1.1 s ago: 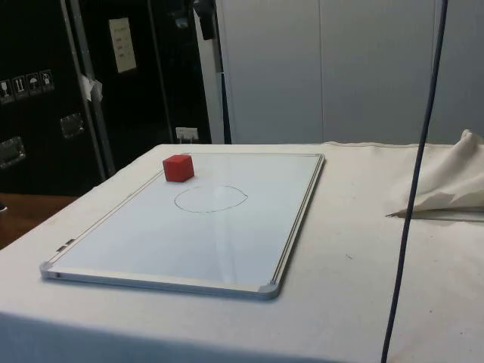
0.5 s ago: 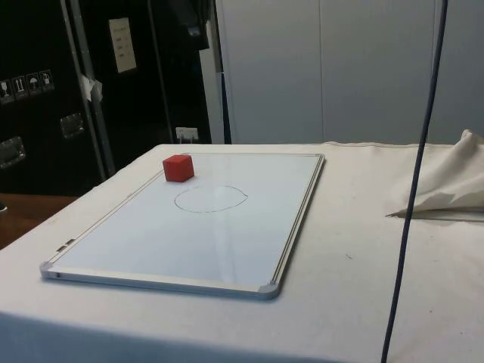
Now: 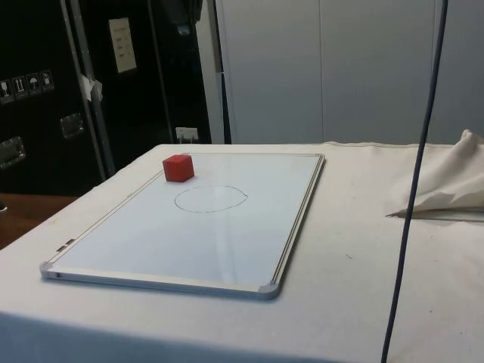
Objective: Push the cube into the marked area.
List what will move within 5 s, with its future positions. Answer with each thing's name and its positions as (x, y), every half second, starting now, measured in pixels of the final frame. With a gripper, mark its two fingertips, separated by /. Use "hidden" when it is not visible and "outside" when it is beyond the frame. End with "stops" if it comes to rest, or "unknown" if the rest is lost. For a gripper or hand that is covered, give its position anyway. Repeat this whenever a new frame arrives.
red cube: (178, 168) (178, 168) (178, 168) (178, 168) (178, 168) (178, 168) (178, 168) (179, 168) (179, 169) (182, 170) (189, 172)
black robot gripper: (190, 54)/(193, 53) (173, 68)/(177, 67) (167, 87)/(170, 86) (161, 108)/(164, 107) (160, 128)/(163, 126) (161, 138)/(164, 136) (161, 146)/(164, 145) (163, 154)/(166, 152) (169, 157)/(172, 156) (176, 160)/(179, 159) (184, 162)/(187, 161)

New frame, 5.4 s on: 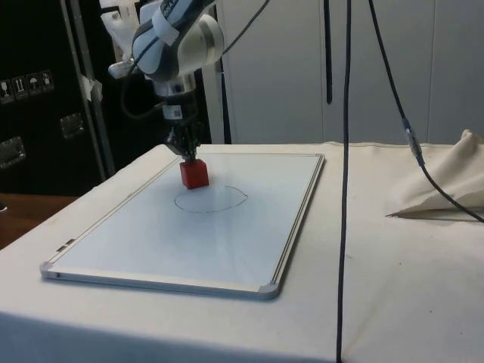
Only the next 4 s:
red cube: (194, 174) (192, 177) (190, 180) (189, 184) (192, 189) (197, 192) stops
black robot gripper: (190, 164)/(193, 163) (186, 167)/(189, 166) (183, 170)/(186, 168) (181, 173)/(184, 172) (182, 178)/(185, 176) (186, 176)/(190, 175) (176, 157)/(179, 155) (174, 149)/(177, 147) (172, 141)/(175, 139)

